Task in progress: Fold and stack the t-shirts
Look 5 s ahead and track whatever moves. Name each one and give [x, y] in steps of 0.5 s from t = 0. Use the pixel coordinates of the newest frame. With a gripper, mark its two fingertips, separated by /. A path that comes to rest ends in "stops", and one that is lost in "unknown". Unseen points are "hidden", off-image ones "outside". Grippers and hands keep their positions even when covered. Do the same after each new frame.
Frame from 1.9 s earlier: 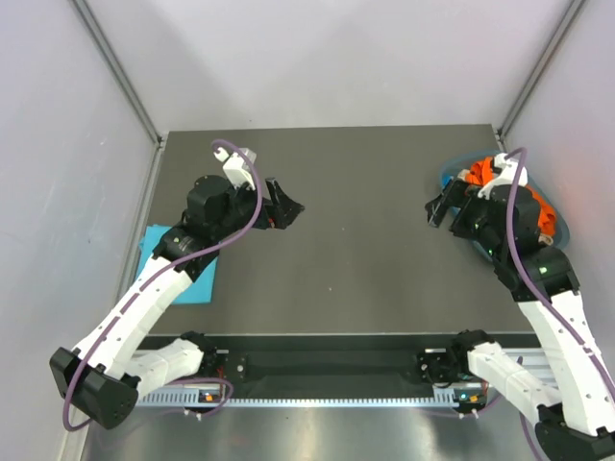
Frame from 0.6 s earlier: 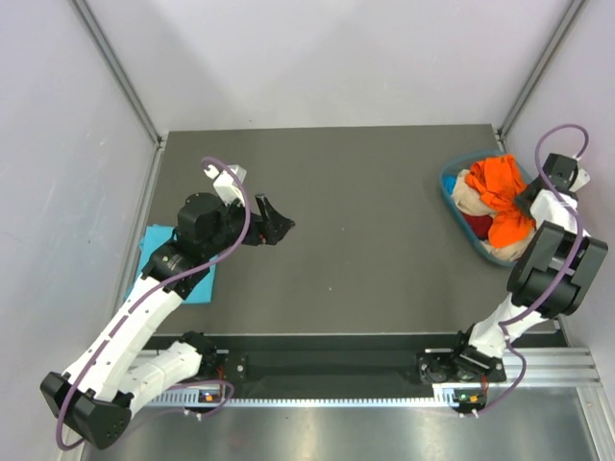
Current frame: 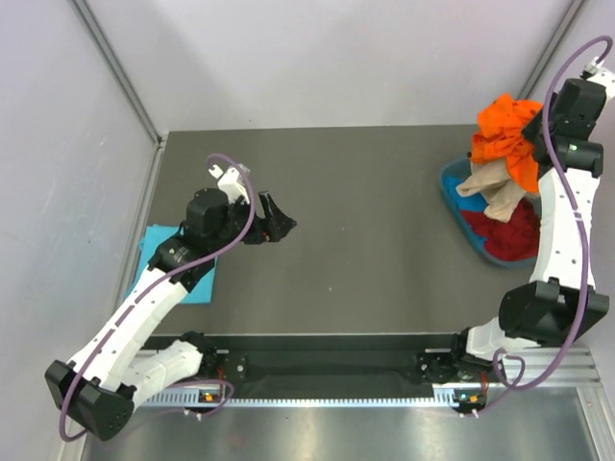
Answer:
orange t-shirt: [511, 140] [509, 202] [512, 204] [515, 206] [521, 202] [497, 158] [333, 243] [327, 254] [327, 254] [328, 239] [322, 165]
beige t-shirt: [494, 186] [483, 208] [483, 208] [483, 208] [489, 209] [495, 211] stops
dark red t-shirt: [505, 229] [506, 216] stops
robot's left gripper: [271, 223]/[295, 222] [268, 221]/[293, 219] [269, 223]/[294, 220] [271, 224]/[295, 220] [272, 225]/[296, 221] [254, 208]/[277, 197] [240, 217]/[261, 205] [278, 248]/[298, 241] [275, 274]/[298, 268] [286, 230]/[286, 230] [270, 170]/[270, 170]
robot's right gripper: [534, 127]/[535, 127] [532, 187]/[537, 191] [540, 178]/[546, 182] [542, 172]/[556, 184] [551, 190]/[551, 190] [469, 97]/[469, 97] [368, 210]/[373, 209] [380, 212]/[392, 213] [356, 212]/[368, 212] [363, 190]/[363, 190] [443, 118]/[443, 118]

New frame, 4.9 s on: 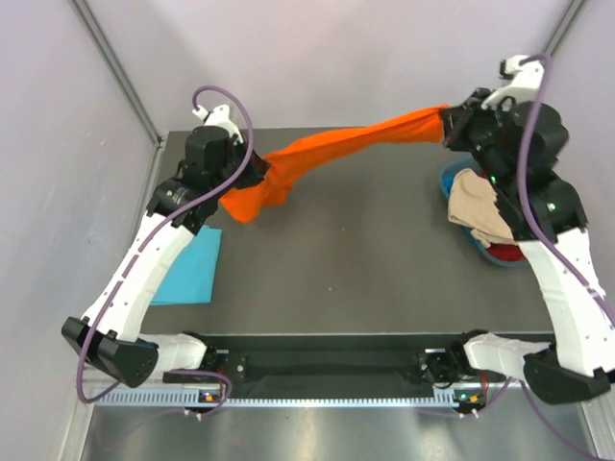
orange t-shirt: [322, 155] [324, 234] [325, 266] [325, 266] [325, 266] [325, 266] [325, 266] [325, 266] [319, 254] [318, 250] [318, 249]
robot's left gripper: [267, 166]/[267, 166] [283, 283]/[289, 281] [263, 218]/[279, 212] [256, 200]/[270, 197] [274, 193]/[285, 193] [275, 190]/[285, 192] [276, 192]/[285, 193] [287, 197]/[287, 197] [269, 160]/[269, 160] [244, 144]/[244, 144] [235, 168]/[235, 168]
robot's right gripper: [440, 111]/[440, 111] [426, 257]/[429, 257] [410, 221]/[424, 224] [390, 218]/[401, 219] [382, 223]/[392, 223] [382, 224]/[392, 223] [397, 217]/[411, 219] [397, 231]/[413, 234] [407, 200]/[407, 200] [420, 207]/[429, 209] [408, 226]/[429, 232]

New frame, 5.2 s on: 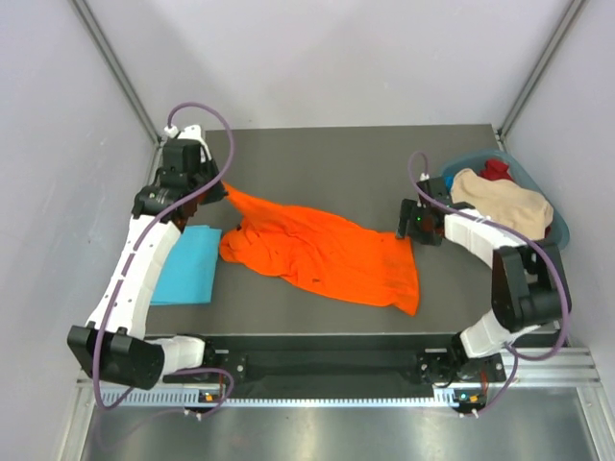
orange t-shirt: [318, 251] [319, 254] [318, 257] [317, 258] [317, 259] [316, 259] [316, 260] [316, 260] [317, 260] [319, 260] [314, 201]
robot's left gripper: [223, 188]/[223, 188] [215, 210]/[215, 210] [215, 212]/[215, 212] [217, 214]/[217, 214] [220, 215]/[220, 215] [221, 217]/[221, 217] [221, 217]/[221, 217] [221, 218]/[221, 218] [223, 218]/[223, 218] [224, 216]/[224, 216] [204, 105]/[204, 105]
robot's right gripper: [400, 237]/[421, 241] [405, 242]/[406, 242] [405, 276]/[412, 278] [407, 255]/[416, 257] [404, 271]/[407, 272] [392, 280]/[397, 281] [389, 290]/[396, 291] [396, 278]/[403, 278] [396, 280]/[405, 280] [401, 268]/[401, 268] [434, 142]/[434, 142]

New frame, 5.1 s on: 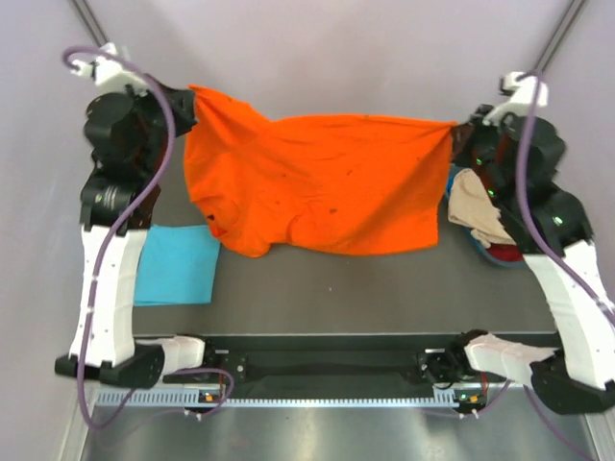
orange t-shirt: [312, 179] [327, 186] [322, 263] [319, 182] [310, 132] [322, 211] [322, 261] [322, 238] [323, 226] stops
robot's left gripper: [191, 91]/[191, 91] [123, 100]/[123, 100] [185, 99]/[185, 99] [213, 78]/[213, 78] [146, 77]/[146, 77] [97, 69]/[97, 69] [231, 141]/[231, 141] [244, 136]/[244, 136] [249, 123]/[249, 123] [256, 136]/[256, 136] [253, 139]/[253, 139]
robot's right gripper: [456, 127]/[456, 127] [570, 171]/[570, 171] [492, 142]/[492, 142] [448, 97]/[448, 97] [501, 118]/[501, 118] [562, 132]/[562, 132] [428, 162]/[428, 162] [396, 153]/[396, 153] [412, 142]/[412, 142] [408, 140]/[408, 140] [410, 137]/[412, 137]

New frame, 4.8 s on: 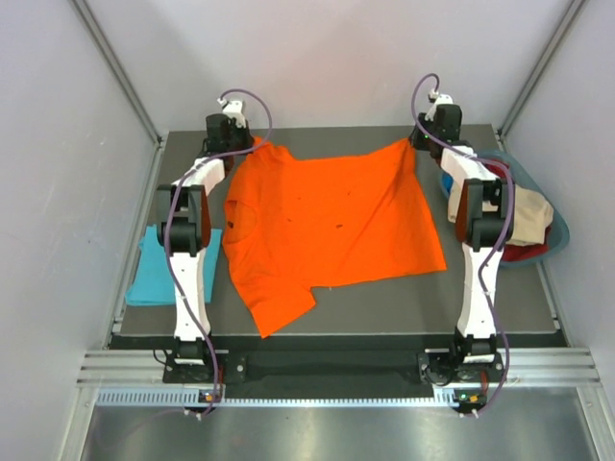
robot's left gripper: [253, 140]/[253, 140] [251, 134]/[251, 134] [244, 131]/[244, 131] [240, 128]/[240, 128] [238, 129]/[238, 129] [238, 127]/[238, 127] [238, 128]/[238, 128] [237, 124]/[237, 124] [238, 132]/[238, 132] [232, 128]/[232, 128] [232, 155]/[232, 155]
robot's right gripper: [410, 139]/[413, 140] [404, 140]/[412, 141] [407, 142]/[413, 143] [403, 145]/[408, 147] [401, 145]/[404, 147] [401, 145]/[405, 147] [402, 147]/[402, 147] [409, 144]/[409, 144] [411, 143]/[411, 143] [416, 133]/[416, 133] [415, 155]/[415, 155]

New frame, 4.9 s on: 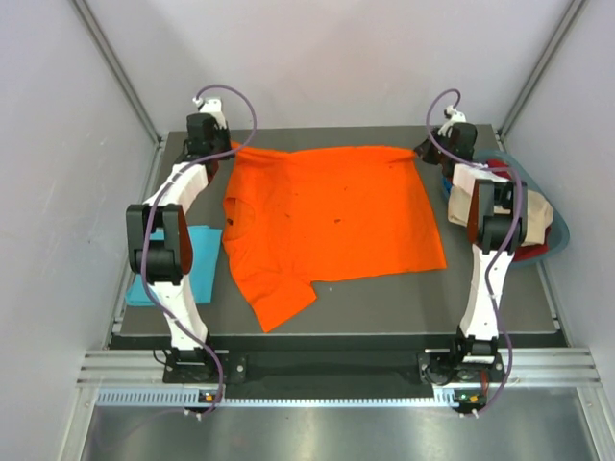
orange t-shirt: [325, 219] [325, 230] [325, 235] [325, 236] [325, 237] stops
beige t-shirt: [500, 211] [504, 220] [507, 226] stops
dark red t-shirt: [506, 216] [511, 225] [514, 231] [516, 233] stops
teal plastic basket: [504, 208] [509, 217] [511, 223] [513, 224] stops
robot's left gripper: [229, 145]/[229, 145] [231, 180]/[231, 180] [229, 200]/[229, 200] [227, 199]/[227, 199] [231, 218]/[231, 218] [231, 219]/[231, 219] [234, 225]/[234, 225] [236, 243]/[236, 243] [235, 242]/[243, 241] [252, 242]/[259, 240] [246, 250]/[253, 248]
robot's right gripper: [415, 150]/[415, 150] [416, 164]/[416, 164] [417, 168]/[417, 168] [419, 168]/[419, 168] [417, 168]/[417, 168] [421, 160]/[421, 160] [426, 172]/[426, 172] [427, 181]/[427, 181] [429, 178]/[434, 178] [410, 186]/[415, 187] [416, 198]/[420, 199]

